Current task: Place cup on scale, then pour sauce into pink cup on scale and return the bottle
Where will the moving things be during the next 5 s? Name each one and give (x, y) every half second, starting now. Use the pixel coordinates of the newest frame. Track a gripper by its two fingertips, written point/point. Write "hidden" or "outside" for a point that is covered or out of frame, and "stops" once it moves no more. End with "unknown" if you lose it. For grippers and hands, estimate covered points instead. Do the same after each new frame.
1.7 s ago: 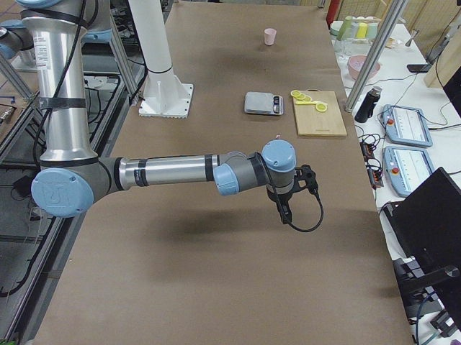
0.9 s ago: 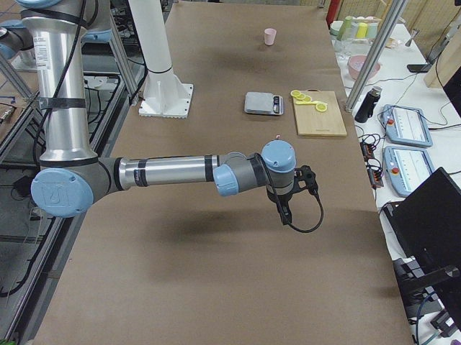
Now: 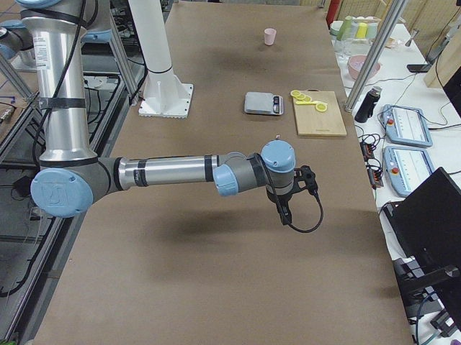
robot's left gripper: outside outside (277, 1)/(273, 6) (279, 14)/(274, 19) (281, 24)/(275, 29) (280, 27)/(274, 32) (278, 27)/(272, 33) (277, 28)/(271, 33) (275, 29)/(271, 33) stops

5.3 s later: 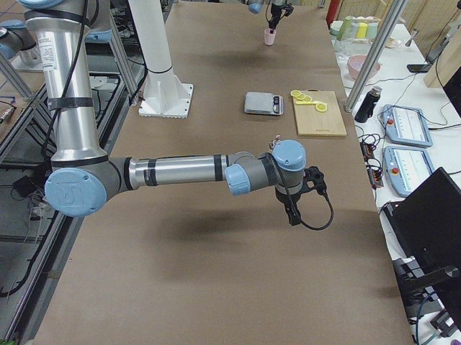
pink cup: (270, 37) (272, 37) (271, 41) (265, 52) (259, 64) (257, 76) (256, 86) (259, 91) (261, 93) stops
robot's left gripper: (272, 34)/(270, 36) (271, 37)/(271, 37) (276, 38)/(276, 38) (275, 50)/(275, 50) (260, 62)/(260, 62) (252, 75)/(252, 76) (257, 84)/(257, 85) (260, 89)/(260, 89) (261, 90)/(261, 90) stops

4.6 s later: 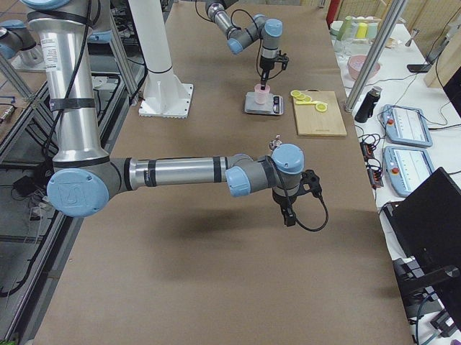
robot's left gripper: (262, 91)/(262, 91) (263, 89)/(262, 93) (266, 80)/(264, 87) (276, 59)/(275, 65) (286, 27)/(284, 33) (285, 5)/(282, 11) (279, 2)/(276, 8) stops
robot's right gripper: (280, 200)/(287, 223) (280, 200)/(288, 222) (279, 200)/(287, 222) (276, 202)/(284, 224) (269, 202)/(276, 224) (263, 193)/(270, 214) (262, 188)/(269, 208) (258, 179)/(265, 198) (251, 172)/(259, 190) (248, 161)/(257, 178) (249, 157)/(258, 172)

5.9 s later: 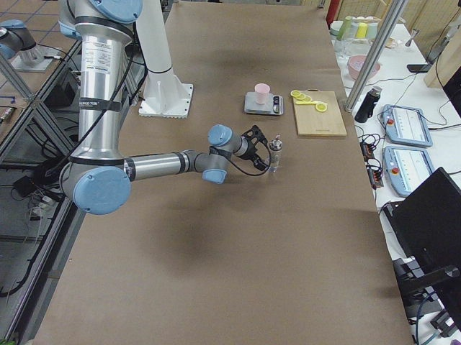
clear glass sauce bottle: (274, 155) (274, 155) (274, 155) (274, 155) (274, 155) (274, 156) (274, 157) (275, 155) (277, 154) (277, 133) (275, 117)
robot's right gripper: (257, 152)/(267, 167) (260, 149)/(270, 163) (261, 149)/(271, 163) (264, 146)/(274, 160) (268, 147)/(278, 161) (271, 149)/(281, 163) (274, 151)/(284, 165) (277, 152)/(284, 163) (277, 150)/(284, 159) (280, 134)/(287, 142) (272, 113)/(279, 118)

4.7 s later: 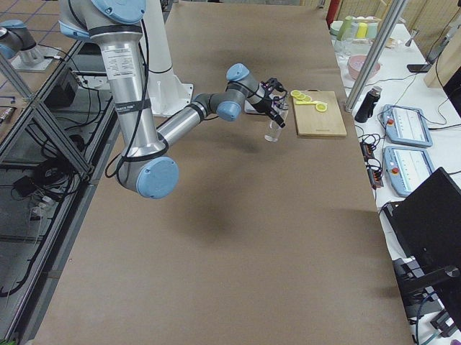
clear glass sauce bottle: (277, 121) (273, 113) (268, 105) (265, 103) (263, 103) (260, 103) (260, 101) stops
robot's left gripper: outside/(277, 2) outside/(277, 2) outside outside outside stops
robot's right gripper: (277, 122)/(284, 128) (271, 108)/(278, 111) (268, 103)/(275, 105) (266, 102)/(274, 102) (263, 102)/(272, 100) (260, 104)/(268, 102) (259, 106)/(268, 102) (261, 102)/(270, 97) (263, 102)/(271, 96) (262, 104)/(270, 97) (260, 105)/(268, 97)

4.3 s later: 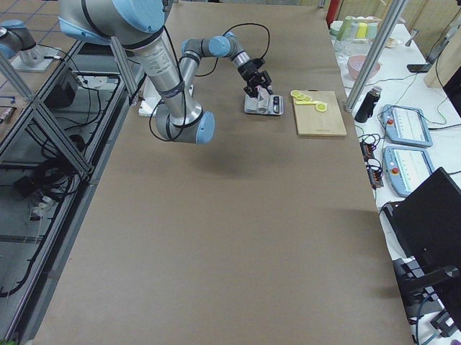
clear glass sauce bottle: (264, 98) (262, 99) (260, 99) (259, 100) (259, 99) (260, 99) (262, 98) (263, 98) (271, 104) (279, 112) (288, 119)
robot's right gripper: (263, 103)/(272, 97) (260, 105)/(269, 97) (259, 105)/(268, 97) (258, 106)/(267, 97) (258, 105)/(266, 97) (259, 104)/(267, 95) (260, 103)/(268, 94) (263, 99)/(271, 92) (271, 109)/(279, 107) (280, 114)/(288, 116) (288, 118)/(295, 124)

